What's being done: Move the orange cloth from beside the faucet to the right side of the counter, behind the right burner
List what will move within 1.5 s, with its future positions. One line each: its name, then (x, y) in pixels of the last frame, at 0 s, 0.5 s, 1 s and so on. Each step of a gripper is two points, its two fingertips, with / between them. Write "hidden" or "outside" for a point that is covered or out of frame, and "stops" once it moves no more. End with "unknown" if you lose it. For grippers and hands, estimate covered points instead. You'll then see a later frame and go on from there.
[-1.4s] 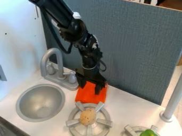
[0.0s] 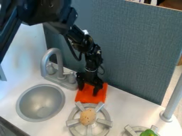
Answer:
orange cloth: (92, 93) (116, 103) (130, 109) (135, 112)
robot gripper: (81, 90)/(94, 96) (107, 100)/(120, 107) (124, 103)/(137, 110) (123, 93)/(138, 101)

